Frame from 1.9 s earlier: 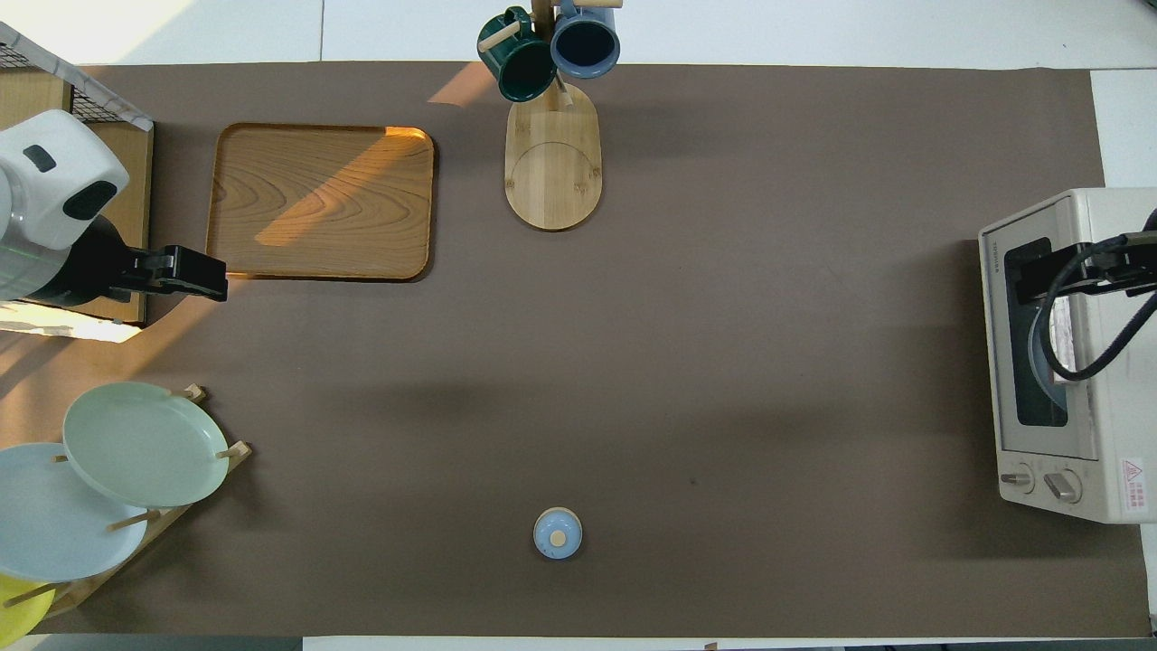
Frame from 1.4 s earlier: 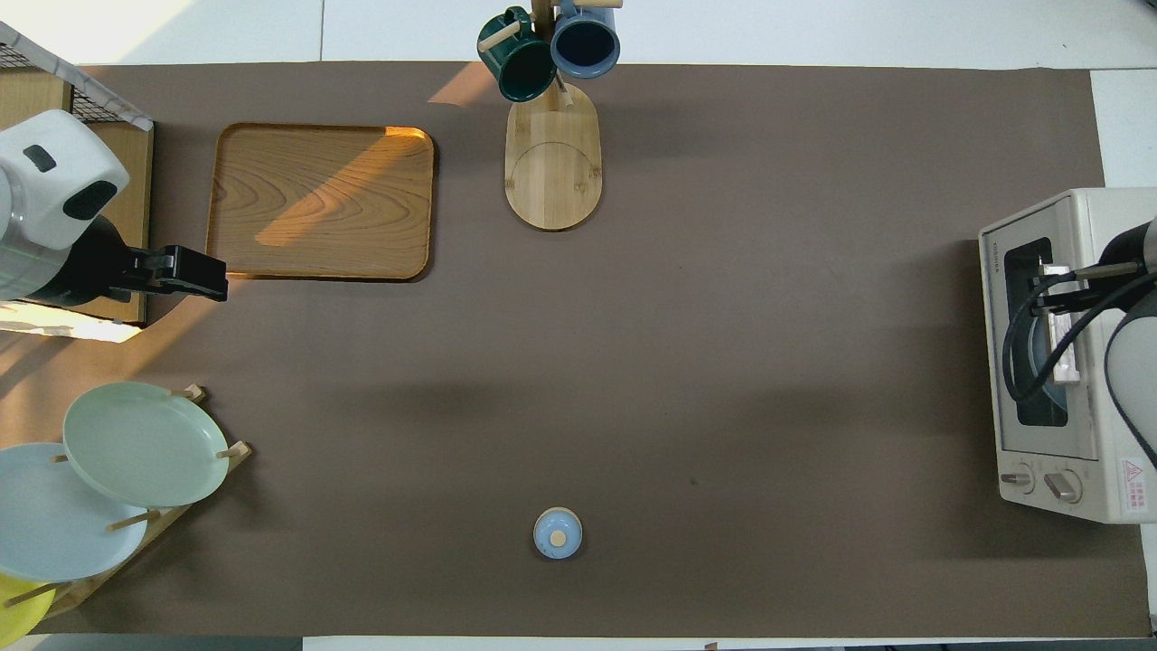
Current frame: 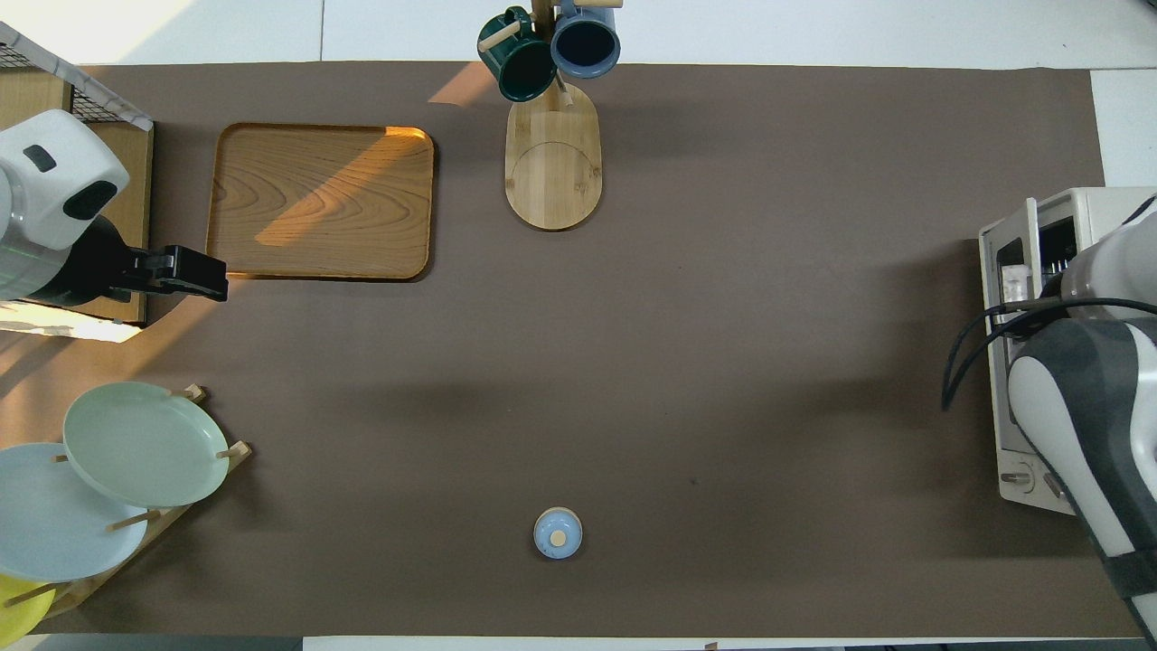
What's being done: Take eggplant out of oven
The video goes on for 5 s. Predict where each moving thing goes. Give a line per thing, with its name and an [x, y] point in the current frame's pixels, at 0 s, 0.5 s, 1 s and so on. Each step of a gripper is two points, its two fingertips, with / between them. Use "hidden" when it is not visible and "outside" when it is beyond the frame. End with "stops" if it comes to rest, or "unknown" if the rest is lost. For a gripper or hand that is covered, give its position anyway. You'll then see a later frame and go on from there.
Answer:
dark purple eggplant: hidden hidden hidden hidden hidden hidden hidden [1005, 347] hidden [759, 333] [617, 365]
light blue plate: hidden hidden hidden hidden hidden hidden [1026, 344] [1017, 341] [931, 328] [738, 332] [595, 360]
toaster oven door: [1018, 331] [966, 335] [944, 338] stops
robot's left gripper: [217, 288]/[125, 290] [217, 288]/[125, 290] [217, 288]/[125, 290] [217, 288]/[125, 290] [217, 287]/[125, 290] [217, 287]/[125, 290] [217, 287]/[125, 290] [218, 288]/[126, 289] [217, 287]/[125, 289] [216, 281]/[124, 283] [188, 267]/[95, 272]
robot's right gripper: [1022, 329]/[1021, 329] [908, 327]/[907, 327] [877, 331]/[876, 331] [868, 331]/[867, 331] [887, 319]/[851, 318] [967, 348]/[912, 348] [982, 354]/[934, 355] [965, 364]/[940, 366] [884, 341]/[881, 341] [648, 344]/[646, 344] [515, 372]/[513, 372]

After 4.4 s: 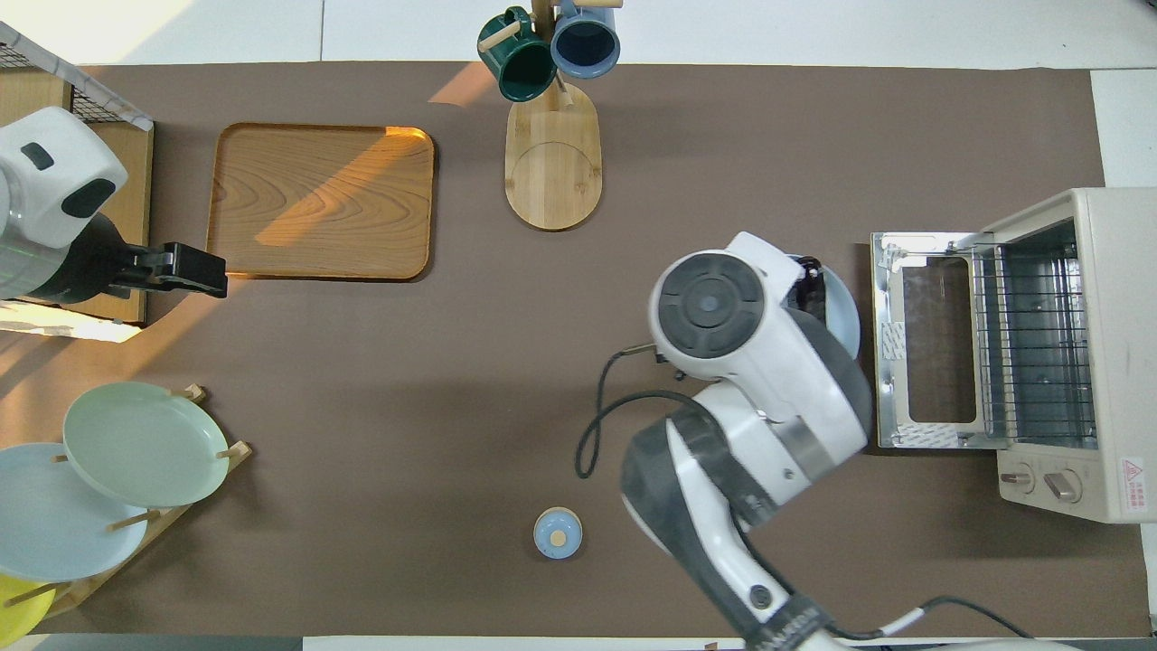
dark purple eggplant: [810, 322] [623, 364] [601, 368] [580, 372] [560, 376] [560, 376] [560, 376] [560, 376] hidden [521, 340] [404, 270]
light blue plate: [792, 322] [598, 358] [586, 364] [574, 369] [564, 374] stops
toaster oven door: [936, 340] [936, 340] [936, 340] [936, 340] [936, 340] [936, 340] [936, 340] [946, 337] [999, 332] [1035, 331] [1039, 331]
robot's left gripper: [216, 284]/[124, 286] [203, 272]/[111, 275] [179, 259]/[87, 265] [182, 252]/[90, 256] [314, 250]/[234, 244] [468, 280]/[397, 266] [583, 357]/[521, 337] [593, 372]/[533, 353] [581, 373]/[547, 362] [552, 346]/[531, 341] [420, 250]/[398, 249]
robot's right gripper: [711, 346]/[709, 347] [536, 363]/[534, 363] [506, 366]/[495, 364] [572, 328]/[562, 327] [795, 299]/[794, 299] [851, 312]/[851, 312] [858, 329]/[857, 329] [884, 326]/[883, 326] [1013, 312]/[1012, 312] [1045, 314]/[1044, 314] [1048, 313]/[1037, 315]

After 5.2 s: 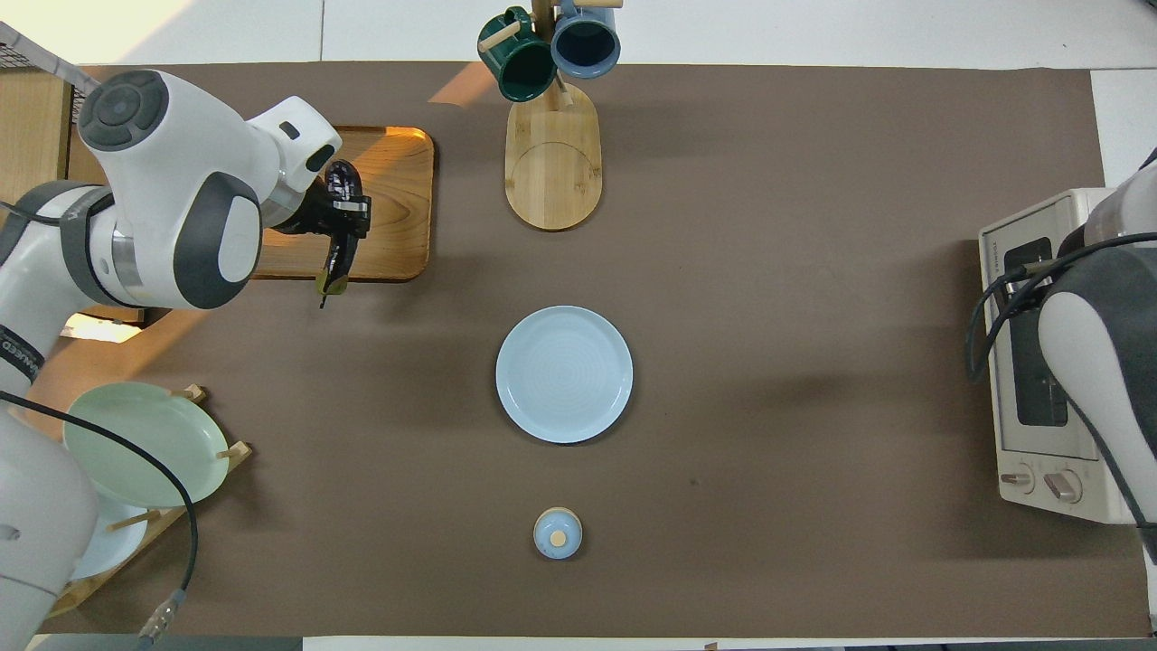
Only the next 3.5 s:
dark purple eggplant: [338, 230] [323, 206] stops
robot's left gripper: [356, 224]/[334, 225] [337, 198]/[317, 199] [337, 195]/[313, 196] [341, 182]/[279, 184] [283, 171]/[208, 173] [224, 224]/[136, 227] [230, 292]/[143, 300] [188, 309]/[90, 309]
robot's right gripper: [1057, 297]/[1010, 305] [1079, 285]/[989, 296] [1014, 294]/[925, 307] [1031, 295]/[941, 305] [1043, 293]/[951, 302] [1084, 284]/[987, 288] [1118, 287]/[1016, 289] [1119, 287]/[1017, 290]

